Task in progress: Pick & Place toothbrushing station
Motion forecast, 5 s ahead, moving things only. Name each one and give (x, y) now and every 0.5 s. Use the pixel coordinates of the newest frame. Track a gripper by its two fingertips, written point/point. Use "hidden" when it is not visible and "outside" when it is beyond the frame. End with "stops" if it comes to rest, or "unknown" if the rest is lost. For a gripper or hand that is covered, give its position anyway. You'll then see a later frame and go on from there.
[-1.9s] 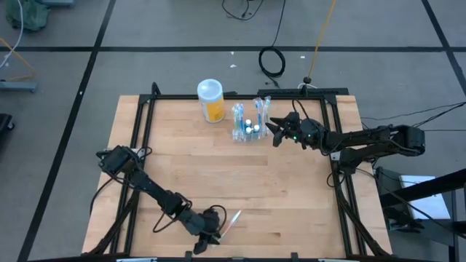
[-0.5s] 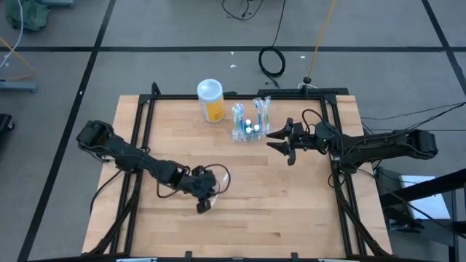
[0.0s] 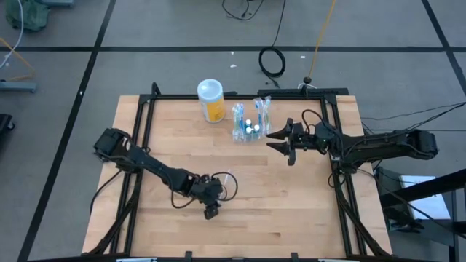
pink and white toothbrush: (224, 184) (231, 188) (238, 176) (246, 164) (250, 157) (250, 159) (250, 162) (251, 163) (248, 155) (245, 150) (244, 151)
robot's left gripper: (214, 196)/(216, 206) (216, 194)/(216, 197) (222, 179)/(222, 180) (234, 166)/(235, 167) (241, 169)/(241, 169) (241, 170)/(241, 170) (241, 163)/(242, 165) (245, 146)/(245, 152) (241, 158)/(241, 163) (242, 149)/(243, 156) (247, 149)/(246, 161)
robot's right gripper: (267, 143)/(267, 136) (267, 143)/(267, 136) (267, 148)/(266, 141) (258, 171)/(258, 162) (243, 167)/(243, 161) (243, 159)/(244, 157) (244, 159)/(244, 159) (244, 161)/(244, 160) (244, 148)/(244, 147) (241, 150)/(242, 150) (241, 152)/(241, 152)

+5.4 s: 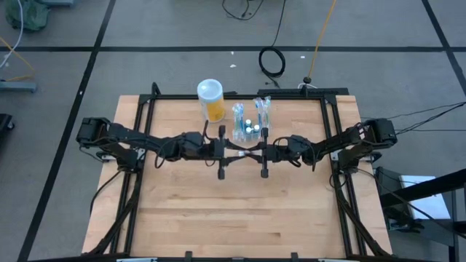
pink and white toothbrush: (243, 151) (243, 148) (241, 148) (239, 149) (237, 150) (235, 148) (235, 143) (235, 132) (236, 121) (234, 119) (233, 119)
robot's left gripper: (247, 150)/(246, 157) (246, 147)/(246, 147) (244, 144)/(245, 146) (243, 145)/(244, 147) (239, 151)/(240, 153) (238, 152)/(238, 154) (235, 142)/(236, 144) (240, 127)/(241, 129) (237, 116)/(238, 117) (232, 114)/(233, 115) (232, 115)/(233, 116)
robot's right gripper: (241, 153)/(241, 151) (241, 151)/(241, 149) (241, 153)/(241, 147) (241, 155)/(241, 146) (241, 156)/(241, 147) (241, 156)/(241, 147) (245, 162)/(245, 154) (250, 165)/(249, 157) stops

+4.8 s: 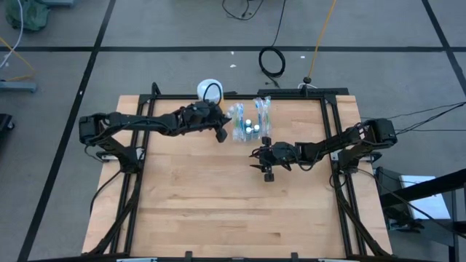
robot's left gripper: (230, 117)/(231, 119) (232, 115)/(233, 117) (236, 119)/(237, 120) (235, 116)/(238, 122) (231, 122)/(234, 129) (222, 127)/(225, 134) (222, 133)/(225, 140) (222, 133)/(225, 140) (222, 133)/(225, 140) (225, 131)/(228, 138) (219, 124)/(224, 130)
robot's right gripper: (249, 165)/(249, 157) (249, 165)/(249, 157) (249, 165)/(249, 157) (249, 165)/(248, 157) (253, 144)/(255, 136) (264, 122)/(270, 115) (262, 119)/(268, 113) (267, 115)/(273, 110) (261, 119)/(266, 113) (258, 123)/(261, 118) (258, 122)/(261, 118)

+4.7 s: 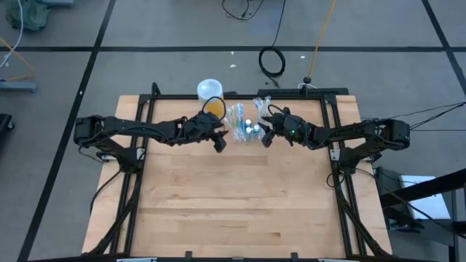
robot's left gripper: (224, 126)/(229, 132) (224, 127)/(228, 133) (228, 125)/(232, 131) (231, 127)/(232, 127) (241, 125)/(241, 125) (244, 128)/(244, 128) (245, 132)/(245, 132) (244, 131)/(245, 133) (238, 132)/(240, 136) stops
robot's right gripper: (258, 122)/(261, 118) (258, 122)/(261, 118) (257, 121)/(261, 117) (255, 127)/(258, 121) (249, 134)/(251, 128) (244, 135)/(246, 126) (244, 135)/(245, 128) (245, 132)/(245, 131) (251, 125)/(251, 125) (270, 111)/(271, 110) (266, 118)/(266, 118)

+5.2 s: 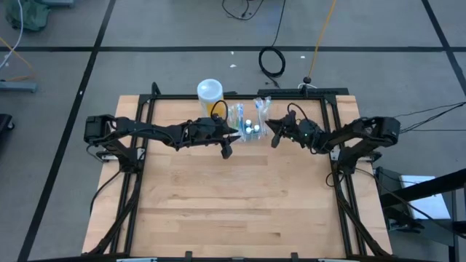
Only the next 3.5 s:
robot's left gripper: (238, 132)/(240, 137) (238, 132)/(240, 137) (236, 133)/(238, 138) (231, 133)/(233, 138) (212, 122)/(214, 128) (188, 116)/(190, 122) (182, 114)/(185, 120) (170, 117)/(172, 123)
robot's right gripper: (265, 121)/(265, 120) (268, 127)/(269, 127) (272, 123)/(276, 119) (270, 122)/(273, 117) (279, 128)/(280, 123) (293, 122)/(293, 121) (278, 133)/(278, 133) (292, 137)/(292, 137)

